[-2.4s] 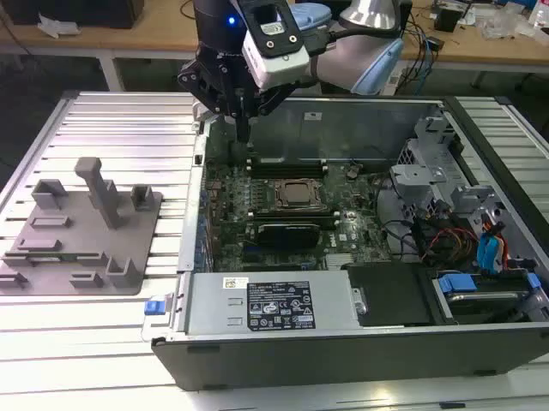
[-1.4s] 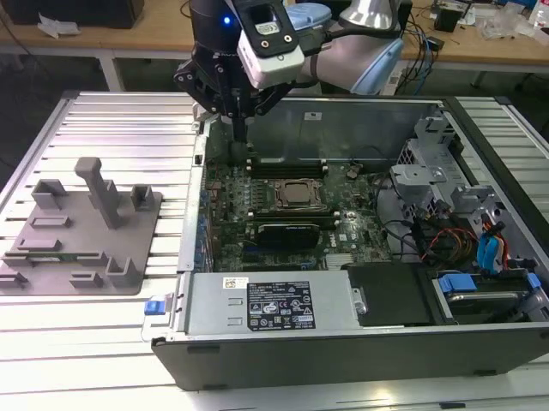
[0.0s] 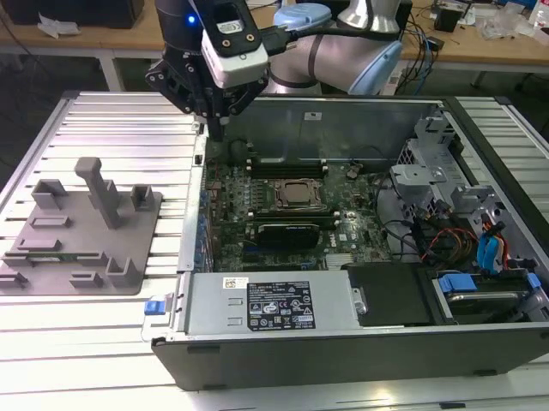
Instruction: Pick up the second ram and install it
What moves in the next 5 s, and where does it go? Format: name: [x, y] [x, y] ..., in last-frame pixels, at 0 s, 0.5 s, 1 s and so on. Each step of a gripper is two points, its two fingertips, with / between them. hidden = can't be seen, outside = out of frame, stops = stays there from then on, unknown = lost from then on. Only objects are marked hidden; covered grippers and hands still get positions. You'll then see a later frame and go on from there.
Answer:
gripper: [215, 152]/[215, 152] [205, 152]/[205, 152] [196, 152]/[196, 152] [184, 152]/[184, 152] [175, 152]/[175, 152] [168, 152]/[168, 152] [159, 152]/[159, 152] [148, 152]/[148, 152] [135, 152]/[135, 152] [127, 152]/[127, 152] [118, 152]/[118, 152]

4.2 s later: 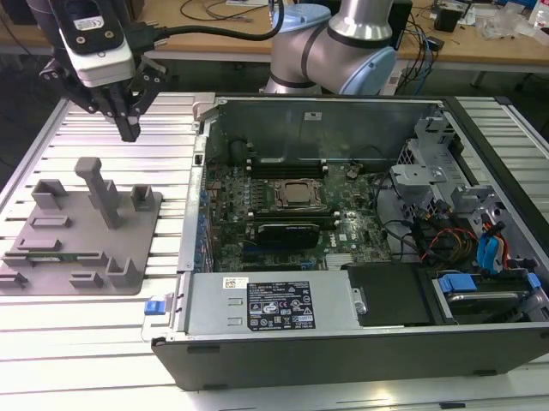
gripper: [131, 152]/[131, 152] [125, 152]/[125, 152] [113, 152]/[113, 152] [102, 152]/[102, 152] [92, 152]/[92, 152] [80, 152]/[80, 152] [66, 152]/[66, 152] [57, 153]/[57, 153] [43, 153]/[43, 153] [38, 157]/[38, 157] [33, 162]/[33, 162]

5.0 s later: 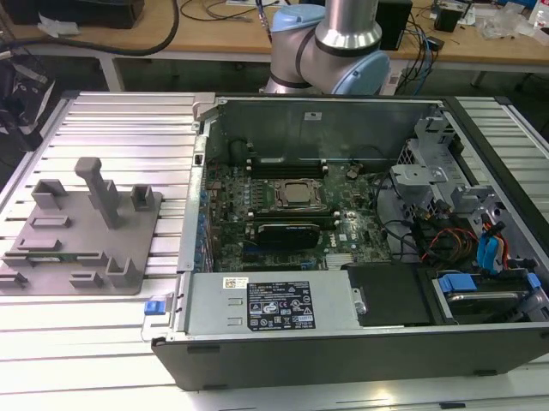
gripper: [33, 162]/[33, 162] [28, 165]/[28, 165] [22, 171]/[22, 171] [21, 178]/[21, 178] [21, 184]/[21, 184] [19, 189]/[19, 189] [16, 196]/[16, 196] [17, 202]/[17, 202] stops

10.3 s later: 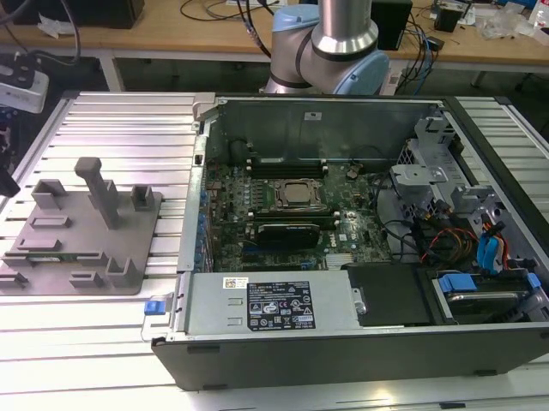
gripper: [10, 207]/[10, 207] [10, 209]/[10, 209] [12, 213]/[12, 213] [14, 215]/[14, 215] [19, 223]/[19, 223] [20, 225]/[20, 225] [22, 228]/[22, 228] [24, 230]/[24, 230] [27, 234]/[27, 234] [28, 236]/[28, 236] [30, 239]/[30, 239]

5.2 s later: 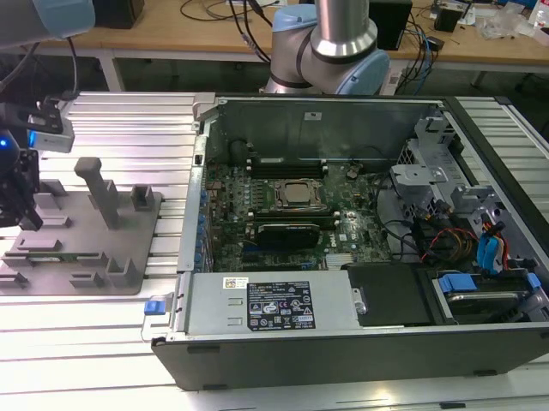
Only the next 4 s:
gripper: [32, 240]/[32, 240] [34, 243]/[34, 243] [36, 246]/[36, 246] [37, 252]/[37, 252] [38, 257]/[38, 257] [40, 261]/[40, 261] stops

